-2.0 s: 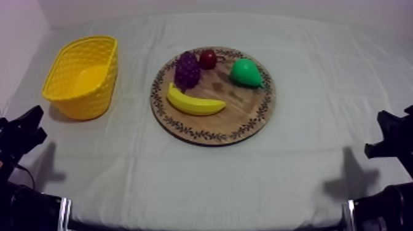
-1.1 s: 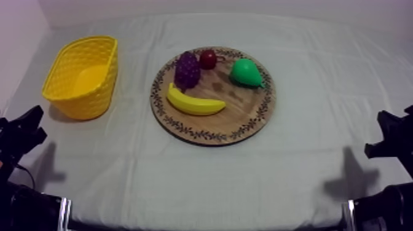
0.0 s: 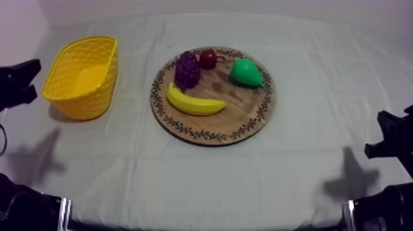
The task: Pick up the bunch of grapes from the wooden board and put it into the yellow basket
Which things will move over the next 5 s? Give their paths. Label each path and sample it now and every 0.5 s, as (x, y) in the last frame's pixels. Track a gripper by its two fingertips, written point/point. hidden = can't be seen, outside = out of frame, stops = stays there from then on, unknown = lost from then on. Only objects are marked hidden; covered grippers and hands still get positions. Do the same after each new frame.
robot's left gripper: (40, 72)/(40, 72) (75, 29)/(75, 29) (109, 14)/(109, 14) (131, 12)/(131, 12) (158, 27)/(158, 27) (170, 39)/(171, 39) (149, 42)/(188, 54) (159, 47)/(197, 57) (165, 63)/(201, 72) (170, 69)/(205, 79) (174, 73)/(199, 82)

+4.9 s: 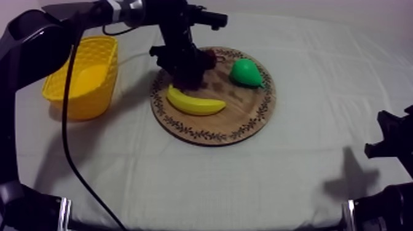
purple grape bunch: (187, 71) (188, 72) (166, 70) (138, 68) (110, 66) (66, 61) (61, 60) (83, 62) (100, 72) (85, 79) (88, 78)
robot's left gripper: (173, 73)/(199, 82) (175, 72)/(200, 80) (172, 63)/(197, 71) (143, 60)/(172, 69) (94, 79)/(122, 86) (39, 81)/(65, 79) (46, 63)/(72, 58) (72, 73)/(97, 70) (69, 72)/(105, 67) (58, 72)/(90, 68) (49, 96)/(68, 96)

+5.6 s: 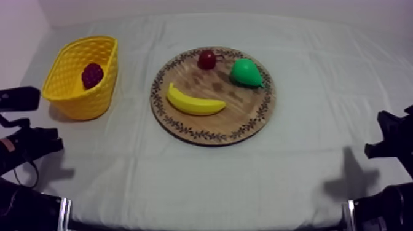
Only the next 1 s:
robot's left gripper: (51, 137)/(56, 138) (45, 125)/(45, 125) (34, 119)/(34, 119)

